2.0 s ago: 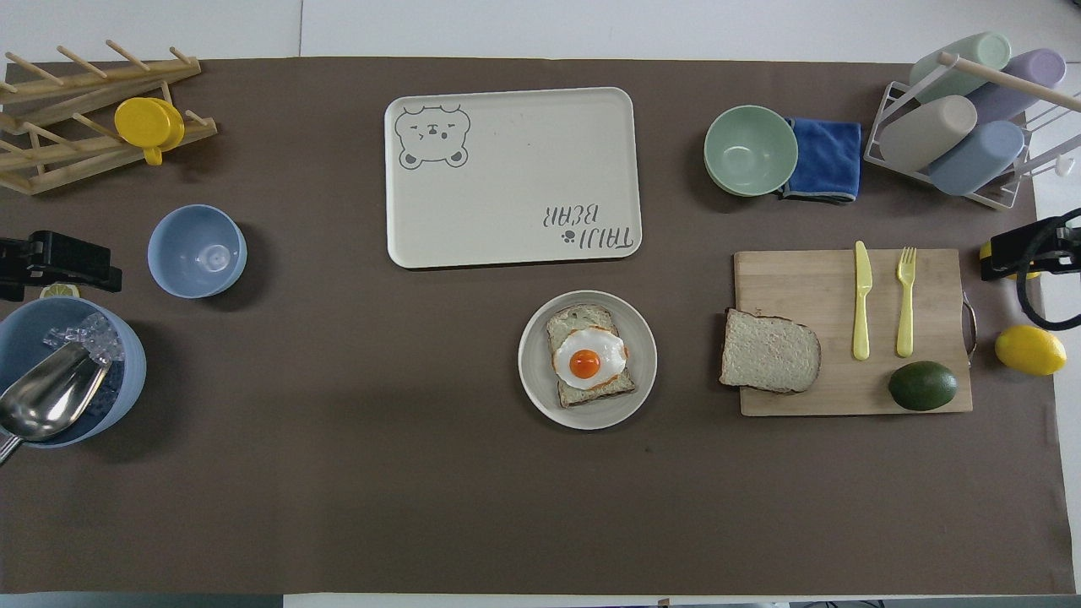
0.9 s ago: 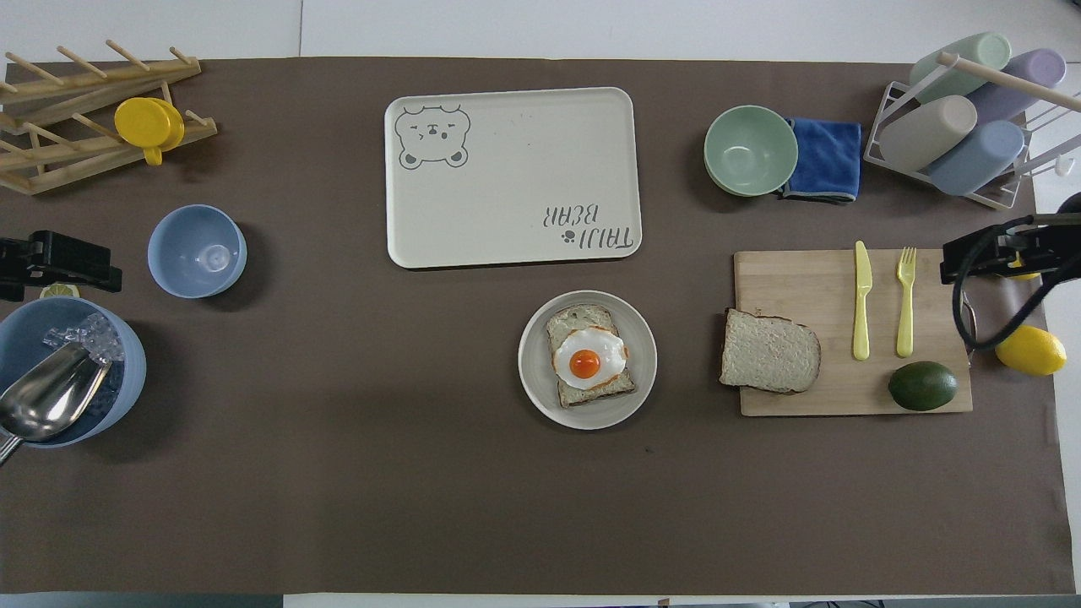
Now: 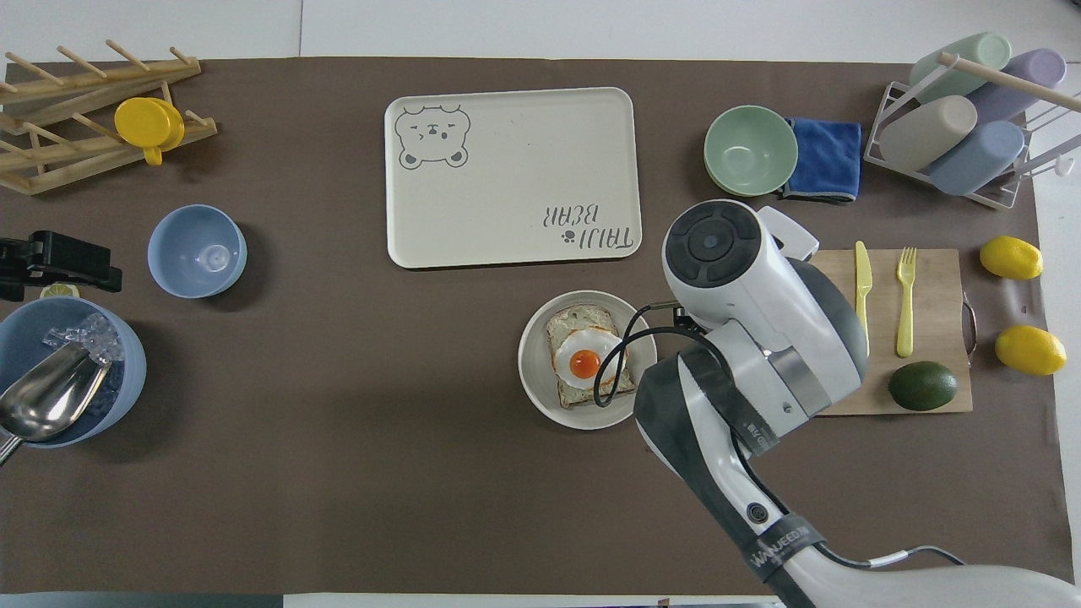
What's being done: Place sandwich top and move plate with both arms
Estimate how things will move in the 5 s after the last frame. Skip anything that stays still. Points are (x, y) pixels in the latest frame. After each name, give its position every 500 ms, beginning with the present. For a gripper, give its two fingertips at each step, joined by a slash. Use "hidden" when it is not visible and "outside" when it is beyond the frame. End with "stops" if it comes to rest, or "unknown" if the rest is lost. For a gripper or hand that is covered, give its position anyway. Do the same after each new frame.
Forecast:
plain bread slice: hidden (770, 351) (770, 351) (770, 351) (772, 351) (751, 346) (679, 337) (596, 341) stops
robot's right gripper: (780, 320)/(708, 324) (760, 346)/(698, 346) (767, 351)/(707, 351) (763, 353)/(711, 353) (757, 358)/(720, 358) (753, 355)/(743, 355) (680, 346)/(672, 346) (608, 350)/(602, 351) (595, 346)/(588, 347) (581, 350)/(573, 350) (569, 354)/(529, 352)

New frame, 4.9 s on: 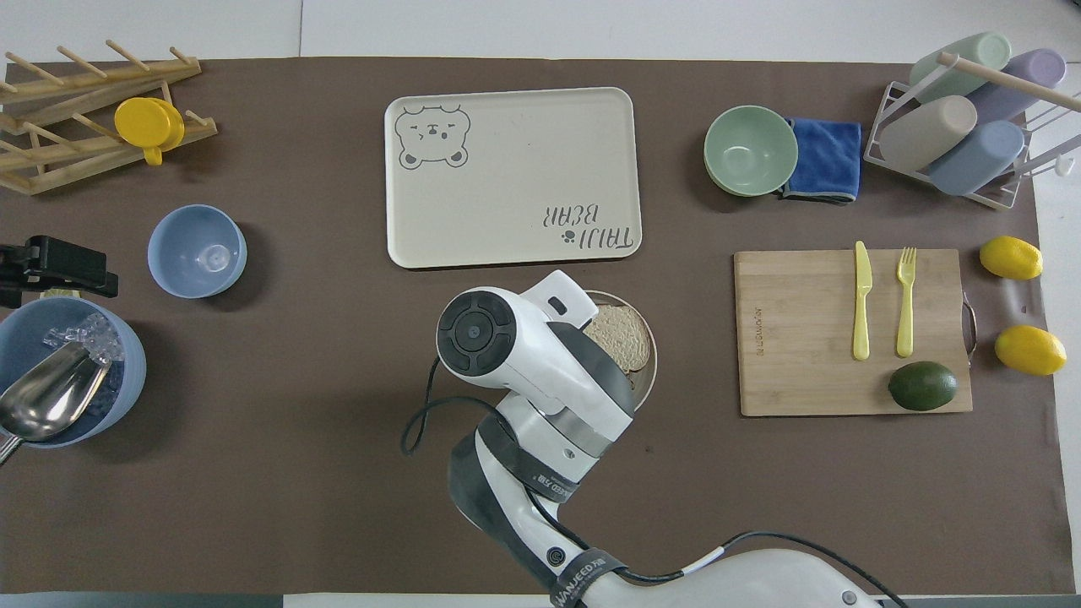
plain bread slice: (598, 343) (598, 343) (598, 343) (598, 343) (598, 343) (598, 343) (598, 343) (598, 343) (589, 331) (561, 289) (483, 157)
round white plate: (588, 360) (588, 360) (588, 360) (588, 360) (588, 360) (588, 360) (588, 360) (588, 360) (582, 350) (556, 311) (488, 184)
bread slice with fried egg: hidden hidden (589, 356) (589, 356) (589, 356) (589, 356) (589, 356) (589, 356) (585, 349) (560, 312) (493, 190)
robot's left gripper: (107, 284)/(16, 296) (113, 289)/(22, 300) (211, 314)/(134, 323) (392, 331)/(326, 340) (499, 321)/(442, 335) (523, 329)/(468, 340) (527, 348)/(484, 355) (533, 359)/(513, 363) (524, 360)/(522, 361) (490, 325)/(488, 326) (416, 209)/(415, 210)
robot's right gripper: (572, 354)/(533, 353) (622, 291)/(568, 281) (857, 257)/(776, 244) (954, 301)/(863, 279) (1016, 309)/(923, 295) (1054, 304)/(959, 293) outside/(993, 295) outside/(1009, 293) outside/(1015, 280) outside/(1007, 280) outside/(1003, 280)

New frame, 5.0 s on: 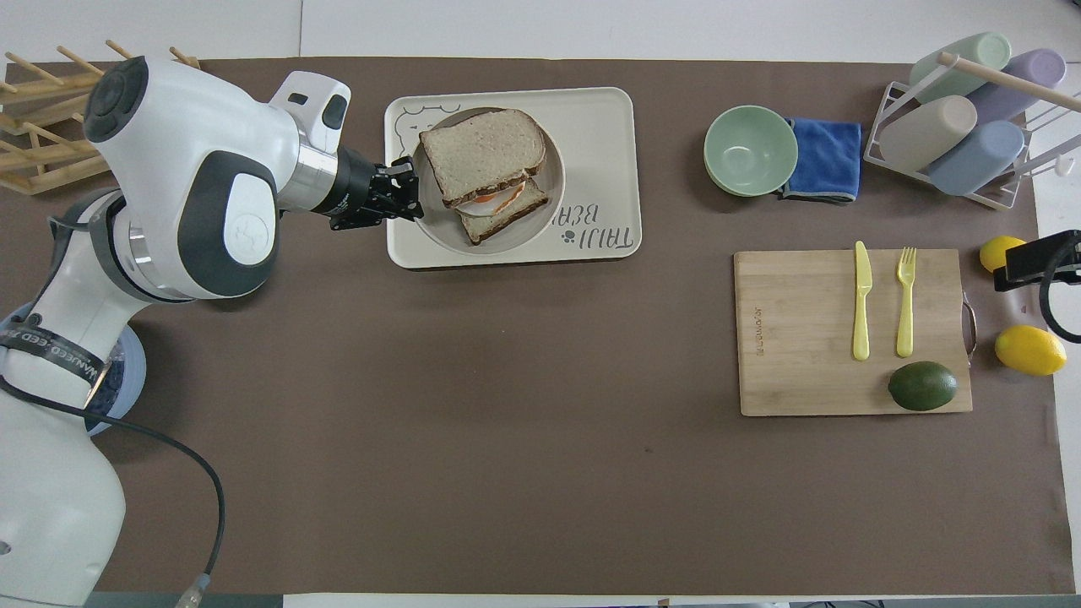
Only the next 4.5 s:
round white plate: (486, 181) (488, 158) (501, 171) stops
bread slice with fried egg: (492, 187) (492, 163) (504, 176) stops
robot's left gripper: (417, 208)/(415, 209) (430, 182)/(429, 183) (445, 194)/(443, 195) (453, 183)/(417, 204) (347, 157)/(293, 191) (226, 209)/(151, 233) (131, 299)/(42, 312) (141, 337)/(51, 342) (143, 296)/(54, 300) (126, 286)/(32, 290)

